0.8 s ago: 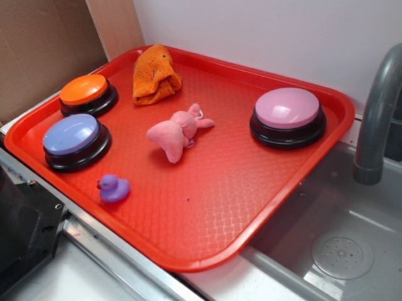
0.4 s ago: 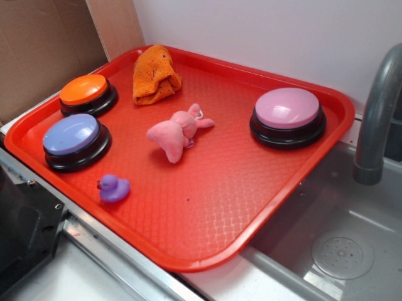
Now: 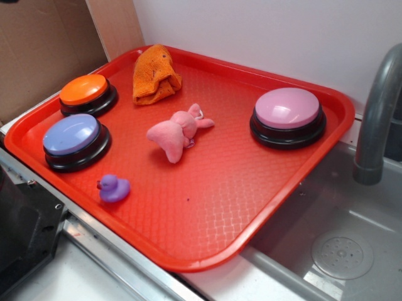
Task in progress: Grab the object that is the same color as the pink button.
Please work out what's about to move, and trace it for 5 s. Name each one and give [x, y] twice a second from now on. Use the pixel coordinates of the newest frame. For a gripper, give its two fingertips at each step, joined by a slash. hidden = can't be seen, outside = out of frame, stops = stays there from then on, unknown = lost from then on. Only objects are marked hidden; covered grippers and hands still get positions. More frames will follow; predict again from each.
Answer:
pink plush bunny: [177, 132] [177, 132] [177, 132] [177, 132] [177, 132] [172, 134] [163, 137] [158, 138] [149, 137] [130, 87] [114, 36]
robot's right gripper: outside/[16, 3] outside outside [137, 23]/[193, 23] [149, 63]/[200, 73] [142, 104]/[185, 118] [149, 127]/[186, 142] [150, 115]/[188, 127] [140, 140]/[173, 153] [140, 123]/[163, 132] [94, 4]/[115, 8]

